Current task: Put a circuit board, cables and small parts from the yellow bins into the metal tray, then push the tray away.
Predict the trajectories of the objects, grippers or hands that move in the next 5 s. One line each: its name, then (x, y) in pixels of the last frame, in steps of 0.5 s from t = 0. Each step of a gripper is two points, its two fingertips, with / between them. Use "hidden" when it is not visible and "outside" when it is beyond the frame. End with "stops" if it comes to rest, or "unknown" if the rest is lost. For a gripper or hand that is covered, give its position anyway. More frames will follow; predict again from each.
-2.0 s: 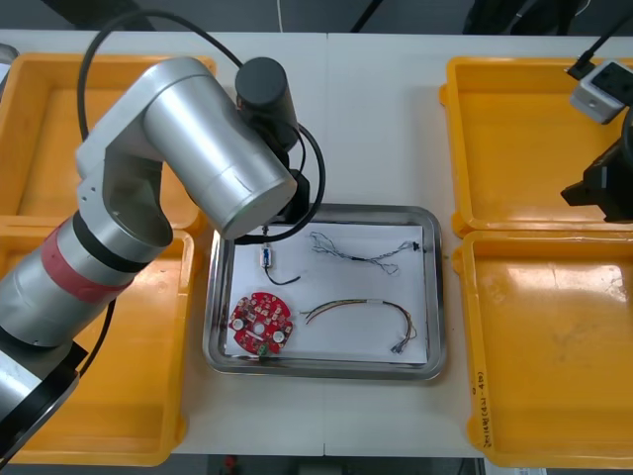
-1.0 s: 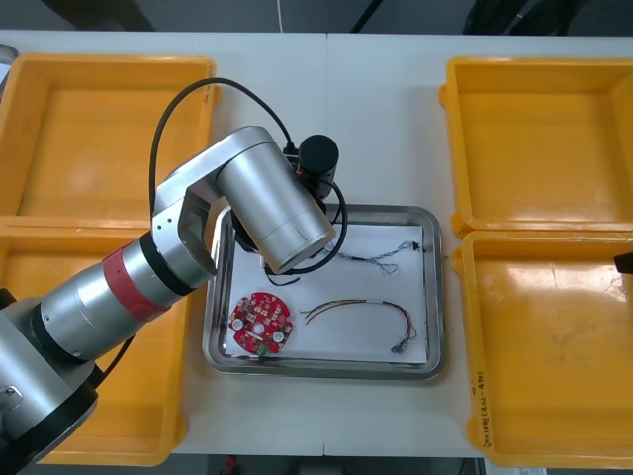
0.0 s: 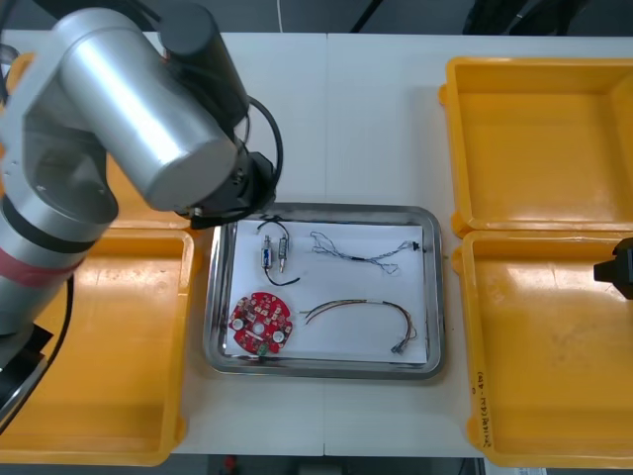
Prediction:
robot's left gripper: (257, 201)/(220, 205) (182, 161)/(143, 169) (119, 188)/(80, 195) (56, 232)/(16, 242) (35, 283)/outside (32, 287)/outside stops
robot's right gripper: (596, 275)/outside (594, 277)/(631, 279) (587, 273)/(624, 275) (530, 288)/(560, 272) (438, 304)/(458, 271) (369, 333)/(382, 294) (368, 354)/(376, 316) (338, 374)/(345, 337) (325, 383)/(329, 347) (326, 383)/(329, 348) (321, 384)/(324, 351)

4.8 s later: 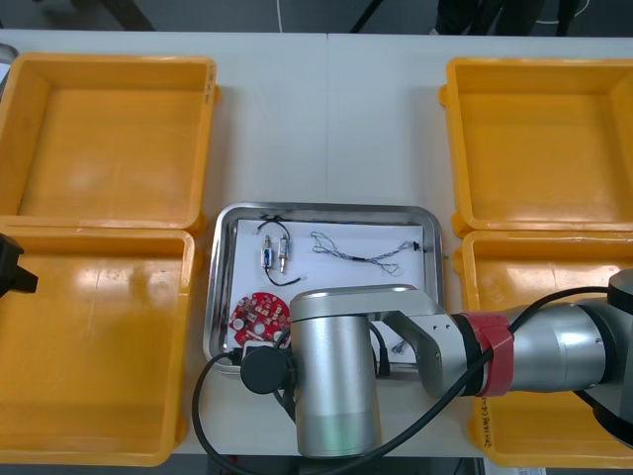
metal tray: (324, 290) (326, 284) (321, 267) (319, 242) (320, 217) (324, 193) (329, 170) (334, 147) (338, 135) (342, 123) (339, 115)
small solenoid with black lead: (282, 245) (286, 238) (281, 223) (276, 204) (278, 182) hidden hidden hidden hidden hidden hidden
small solenoid with black lead: (269, 260) (273, 253) (269, 237) (264, 219) (266, 197) (272, 173) (278, 149) (284, 125) (290, 112) (295, 101) (293, 94)
round red circuit board: (261, 324) (262, 315) (259, 297) (257, 276) (260, 252) (266, 227) (271, 202) (277, 177) (281, 163) (284, 150) (281, 142)
thin twisted cable: (364, 254) (368, 249) (361, 233) (354, 209) (355, 186) hidden hidden hidden hidden hidden hidden
multicoloured cable: (368, 316) (369, 311) (364, 291) (361, 265) (362, 240) (364, 217) (367, 194) (370, 171) (373, 158) (375, 147) (371, 140)
robot's right gripper: (320, 384)/(324, 349) (321, 369)/(322, 358) (314, 351)/(315, 340) (318, 326)/(318, 315) (321, 297)/(321, 287) (323, 271)/(322, 261) (323, 241)/(323, 232) (333, 221)/(333, 212) (337, 208)/(337, 199) (340, 188)/(341, 180) (330, 187)/(331, 179)

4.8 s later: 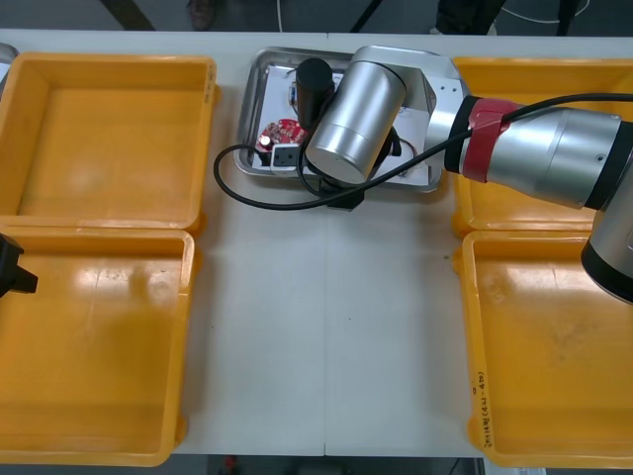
metal tray: (342, 118) (335, 111) (329, 105) stops
small solenoid with black lead: (296, 96) (288, 91) (282, 87) (281, 86) (281, 86) hidden (281, 86) stops
round red circuit board: (284, 144) (277, 138) (272, 134) stops
multicoloured cable: (374, 143) (367, 136) (362, 129) (363, 128) (364, 127) (364, 127) hidden (364, 127) stops
robot's right gripper: (335, 187)/(336, 179) (327, 182)/(328, 174) (324, 171)/(325, 164) (327, 168)/(327, 159) (328, 176)/(332, 147) (324, 180)/(330, 150) (351, 202)/(367, 171) (385, 195)/(413, 172) (461, 184)/(496, 176) (544, 208)/(581, 209) (579, 252)/(617, 257)

